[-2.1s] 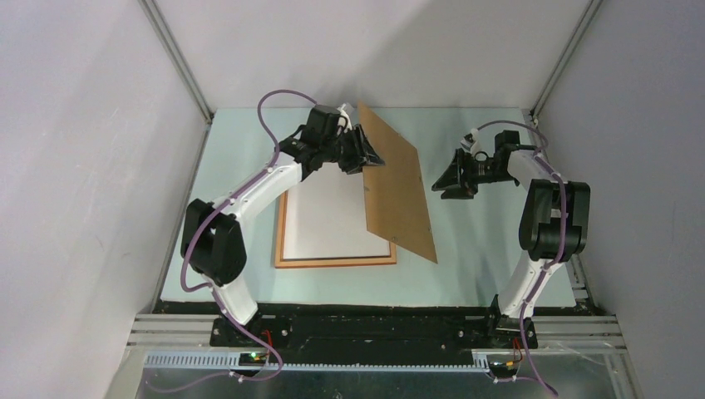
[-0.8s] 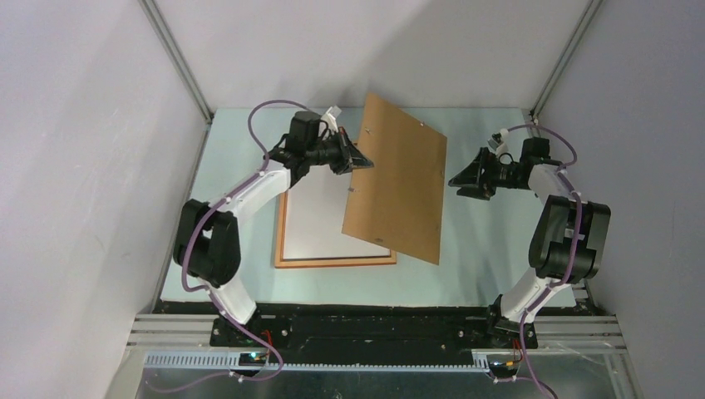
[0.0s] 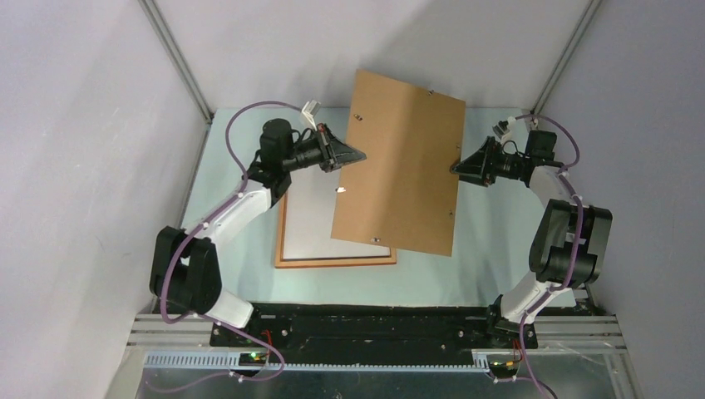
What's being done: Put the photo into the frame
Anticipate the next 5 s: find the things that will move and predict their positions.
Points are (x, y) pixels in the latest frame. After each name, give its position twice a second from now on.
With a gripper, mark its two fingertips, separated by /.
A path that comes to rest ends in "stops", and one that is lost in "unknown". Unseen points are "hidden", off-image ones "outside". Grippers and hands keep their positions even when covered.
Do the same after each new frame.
robot's right gripper: (451, 170)/(455, 176) (442, 171)/(444, 176) (443, 171)/(444, 174) (445, 171)/(445, 173) (446, 174)/(447, 176) (450, 177)/(451, 178) (445, 172)/(447, 174) (444, 152)/(445, 154) (445, 152)/(445, 154) (441, 162)/(442, 163) (442, 163)/(442, 164)

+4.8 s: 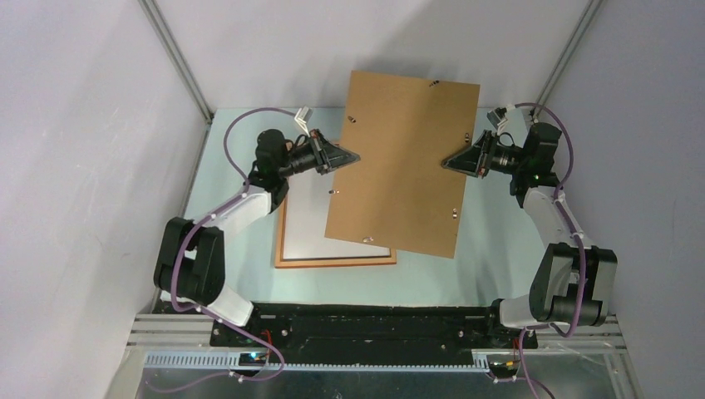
robot's left gripper: (359, 158)/(359, 158) (354, 158)/(356, 157) (336, 166)/(351, 160) (326, 173)/(345, 171) (330, 191)/(351, 194) (339, 195)/(360, 204) (339, 200)/(362, 213) (342, 203)/(365, 220) (336, 197)/(360, 213) (312, 181)/(339, 191) (316, 182)/(340, 190)

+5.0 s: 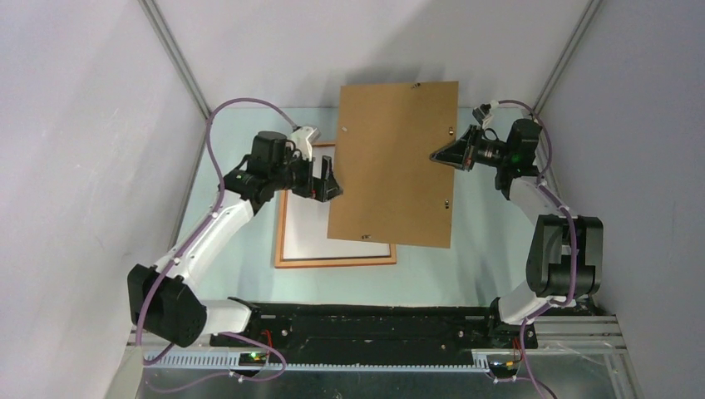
brown backing board: (392, 162) (394, 162) (394, 162) (394, 163) (397, 162) (399, 161) (400, 161) (401, 161) (398, 162) (391, 164) (376, 173)
robot's left gripper: (317, 183)/(342, 190) (331, 190)/(353, 199) (330, 190)/(354, 200) (333, 193)/(357, 203) (335, 194)/(359, 205) (332, 193)/(357, 203) (335, 197)/(359, 207) (339, 199)/(363, 212) (341, 198)/(365, 216) (326, 187)/(352, 205) (282, 170)/(311, 176)
robot's right gripper: (431, 156)/(431, 156) (431, 156)/(431, 156) (431, 157)/(431, 157) (432, 157)/(432, 157) (435, 155)/(435, 155) (436, 155)/(436, 155) (436, 155)/(436, 155) (437, 155)/(437, 155) (440, 153)/(440, 153) (440, 153)/(440, 153) (412, 163)/(412, 163)

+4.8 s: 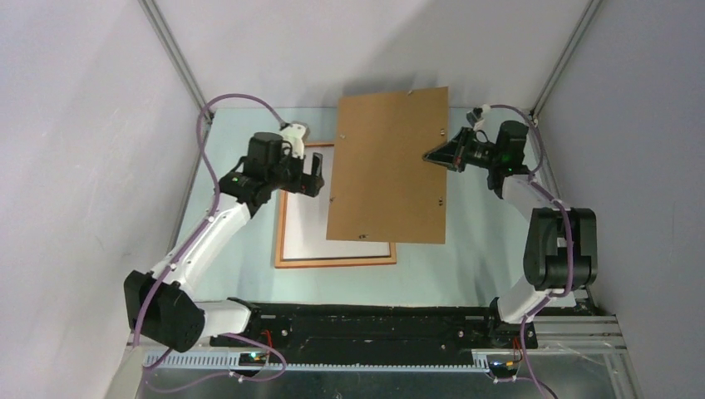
brown backing board: (387, 165) (356, 182) (340, 183) (335, 183) (332, 185) (331, 186) (329, 188) stops
robot's left gripper: (293, 173)/(322, 182) (258, 168)/(288, 168) (254, 171)/(282, 169) stops
robot's right gripper: (423, 157)/(423, 157) (389, 171)/(389, 171) (372, 170)/(372, 170) (367, 171)/(367, 171) (364, 173)/(364, 173) (364, 174)/(364, 174) stops

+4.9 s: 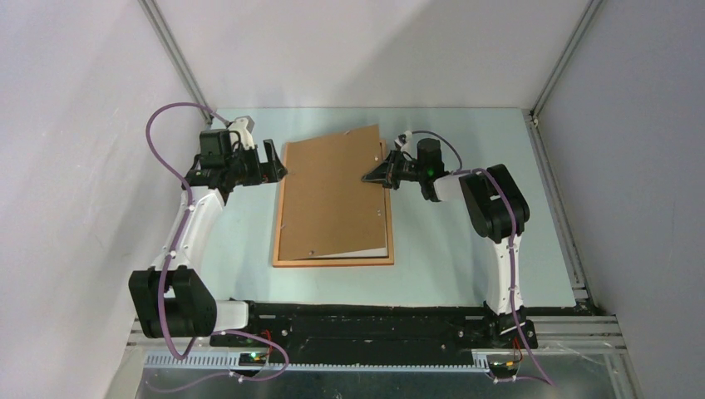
robot's right gripper: (362, 179)/(362, 179) (362, 180)/(362, 180) (362, 180)/(362, 180) (362, 183)/(362, 183) (362, 186)/(362, 186) (361, 184)/(363, 187) (359, 183)/(364, 192) (356, 182)/(364, 192) (356, 185)/(367, 194) (357, 187)/(371, 194) (359, 188)/(375, 193)

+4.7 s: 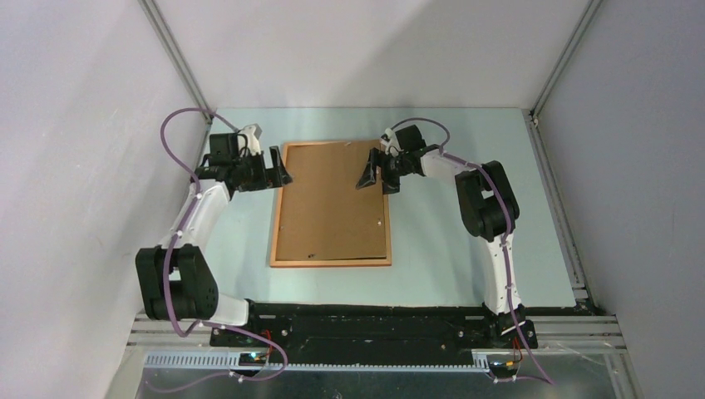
brown backing board: (331, 198) (331, 198) (331, 198) (331, 198) (331, 200) (332, 201) (332, 201) (335, 201) (342, 202) (348, 205) (351, 206)
wooden picture frame: (332, 202) (332, 202) (332, 202) (332, 202) (332, 202) (332, 202) (332, 202) (335, 202) (342, 204) (348, 205) (351, 206)
robot's left gripper: (264, 184)/(290, 180) (265, 185)/(291, 181) (265, 185)/(291, 181) (265, 185)/(291, 181) (265, 184)/(291, 180) (263, 187)/(289, 184) (264, 197)/(290, 193) (263, 196)/(289, 191) (268, 195)/(292, 189) (273, 191)/(297, 183) (294, 180)/(317, 173)
robot's right gripper: (358, 187)/(373, 193) (359, 189)/(376, 193) (361, 189)/(379, 192) (363, 187)/(381, 189) (365, 177)/(384, 177) (373, 179)/(390, 178) (376, 188)/(389, 186) (383, 187)/(386, 186) (392, 187)/(396, 187) (401, 190)/(405, 190) (403, 192)/(407, 192)

